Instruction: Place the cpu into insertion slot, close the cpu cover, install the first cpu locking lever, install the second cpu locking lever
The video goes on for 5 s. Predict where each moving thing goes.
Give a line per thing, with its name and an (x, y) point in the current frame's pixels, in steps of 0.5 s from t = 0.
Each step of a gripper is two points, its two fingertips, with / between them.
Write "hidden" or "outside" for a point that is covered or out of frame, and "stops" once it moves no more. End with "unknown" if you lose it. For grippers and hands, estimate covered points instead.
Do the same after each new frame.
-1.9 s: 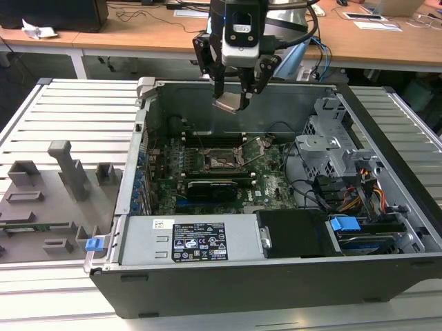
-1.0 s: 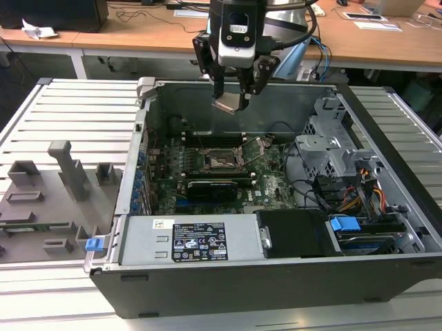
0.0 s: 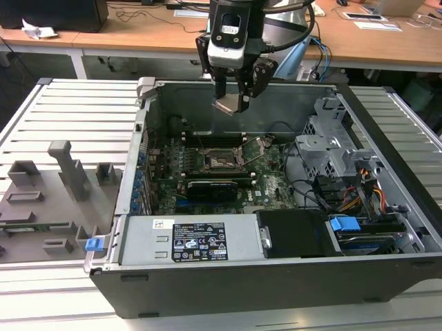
square silver cpu: (230, 103) (230, 104) (231, 104) (231, 105) (231, 106) (232, 108) (233, 109) (233, 111) (233, 112) stops
gripper: (241, 112)/(221, 101) (241, 113)/(222, 101) (240, 114)/(223, 102) (240, 115)/(225, 102) (240, 116)/(226, 103) (239, 118)/(228, 104) (239, 120)/(229, 105) (238, 121)/(231, 106) (237, 123)/(231, 108) stops

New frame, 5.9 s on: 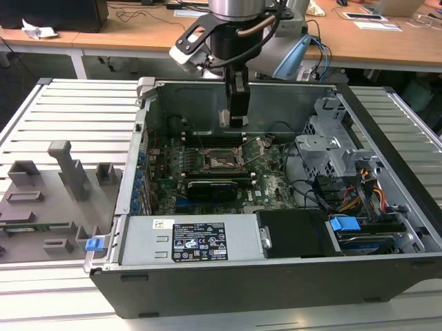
square silver cpu: (233, 118) (233, 120) (233, 122) (233, 125) (232, 129) (230, 132) (230, 136) (229, 138) (228, 141) (227, 143) (227, 146)
gripper: (235, 128)/(233, 113) (235, 132)/(232, 116) (235, 134)/(232, 118) (234, 135)/(232, 120) (234, 139)/(231, 123) (233, 142)/(230, 127) (232, 145)/(229, 129) (231, 148)/(228, 133) (231, 151)/(228, 136) (230, 154)/(227, 139) (229, 156)/(227, 142)

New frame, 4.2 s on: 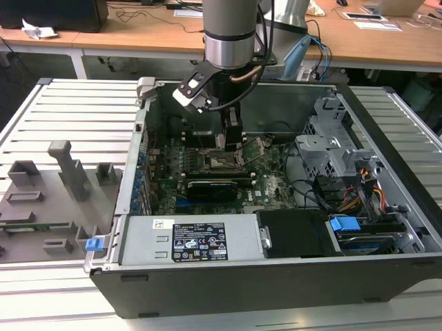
square silver cpu: (228, 141) (227, 145) (227, 148) (226, 150) (225, 152) (224, 153) (224, 154) stops
gripper: (230, 152)/(227, 137) (229, 155)/(227, 140) (229, 158)/(226, 143) (227, 160)/(225, 146) (226, 161)/(224, 147) (225, 163)/(223, 148) (224, 163)/(222, 149) (224, 165)/(222, 151) stops

